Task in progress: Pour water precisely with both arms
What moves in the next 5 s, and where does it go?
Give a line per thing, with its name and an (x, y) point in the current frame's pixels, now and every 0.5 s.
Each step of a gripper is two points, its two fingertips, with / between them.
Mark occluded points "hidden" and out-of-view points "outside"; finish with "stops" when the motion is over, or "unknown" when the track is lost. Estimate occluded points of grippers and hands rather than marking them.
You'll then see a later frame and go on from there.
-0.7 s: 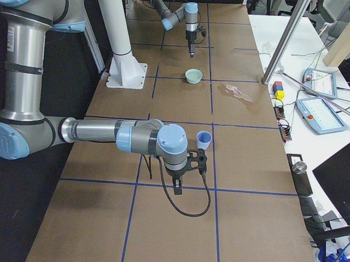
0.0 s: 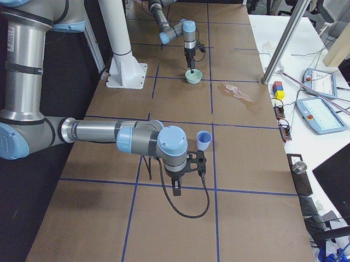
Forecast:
light green bowl: (194, 76) (193, 76) (193, 76) (195, 71) (197, 57) (199, 43) (197, 32) (196, 24) stops
robot's left gripper: (189, 70)/(192, 75) (190, 74)/(191, 75) (191, 74)/(191, 74) (193, 71)/(193, 72) (195, 59)/(195, 59) (198, 42)/(198, 42) (197, 32)/(197, 32) (195, 23)/(195, 23) (195, 22)/(195, 22) (195, 23)/(195, 23) (197, 25)/(197, 25)

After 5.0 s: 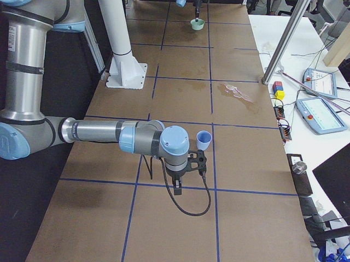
light green bowl: (197, 24) (197, 27) (196, 29) stops
robot's left gripper: (197, 25)/(197, 25) (196, 28)/(196, 28) (195, 30)/(195, 30) (194, 31)/(194, 31) (195, 31)/(195, 32) (197, 27)/(197, 30) (200, 19)/(199, 23) (203, 4)/(201, 9) outside outside outside/(192, 0)

